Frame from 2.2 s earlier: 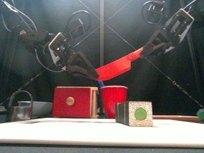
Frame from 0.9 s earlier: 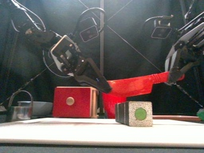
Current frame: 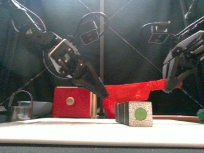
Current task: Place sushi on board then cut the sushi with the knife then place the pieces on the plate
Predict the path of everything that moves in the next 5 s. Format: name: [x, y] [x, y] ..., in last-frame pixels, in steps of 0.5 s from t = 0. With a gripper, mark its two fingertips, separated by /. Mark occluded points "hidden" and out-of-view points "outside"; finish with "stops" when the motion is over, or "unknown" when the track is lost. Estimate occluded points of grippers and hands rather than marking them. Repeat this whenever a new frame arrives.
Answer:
red plastic knife: [137, 90] [137, 97] [134, 106] [131, 100] [136, 85] [142, 90] [143, 91] [141, 103] [138, 110] [134, 107] [137, 98]
toy sushi piece: [128, 113] [129, 113] [129, 113] [128, 113] [128, 113] [128, 113] [128, 113] hidden hidden [123, 113] [123, 113]
toy sushi piece with red centre: [125, 112] [125, 113] [125, 113] hidden [119, 112] [119, 112] [119, 112] hidden hidden [119, 112] [119, 112]
left gripper: [106, 97]/[108, 95] [105, 104]/[107, 101] [102, 112]/[103, 109] [100, 107]/[101, 105] [103, 93]/[105, 91] [107, 97]/[109, 95] [108, 97]/[109, 94] [105, 109]/[107, 107] [102, 116]/[104, 114] [99, 112]/[101, 110] [101, 104]/[103, 101]
right gripper: [168, 91]/[164, 89] [168, 99]/[165, 97] [164, 108]/[161, 106] [161, 100]/[157, 99] [167, 84]/[163, 82] [175, 91]/[171, 89] [176, 94]/[172, 92] [174, 106]/[170, 104] [170, 113]/[166, 111] [165, 112]/[161, 110] [169, 102]/[165, 100]

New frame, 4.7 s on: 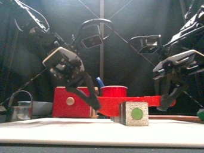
red plastic knife: [132, 104] [140, 93] [145, 86] [145, 86] [144, 88] [143, 89] [143, 90] [144, 98] [148, 108] [145, 90] [147, 73]
toy sushi piece with green centre: [136, 114] [136, 114] [136, 114] [136, 114] [136, 113] [136, 113] [136, 114] [137, 114] [139, 114] stops
left gripper: [98, 109]/[100, 107] [103, 100]/[105, 98] [106, 94]/[108, 91] [105, 92]/[107, 90] [103, 94]/[105, 91] [103, 95]/[105, 92] [102, 96]/[104, 93] [102, 105]/[104, 102] [102, 115]/[105, 112] [102, 96]/[104, 94] [104, 76]/[107, 73]
right gripper: [162, 110]/[158, 108] [174, 96]/[169, 94] [180, 88]/[175, 87] [180, 91]/[175, 89] [179, 92]/[174, 90] [179, 93]/[174, 92] [178, 95]/[174, 93] [180, 103]/[175, 101] [187, 114]/[181, 112] [183, 96]/[177, 94] [185, 75]/[181, 74]

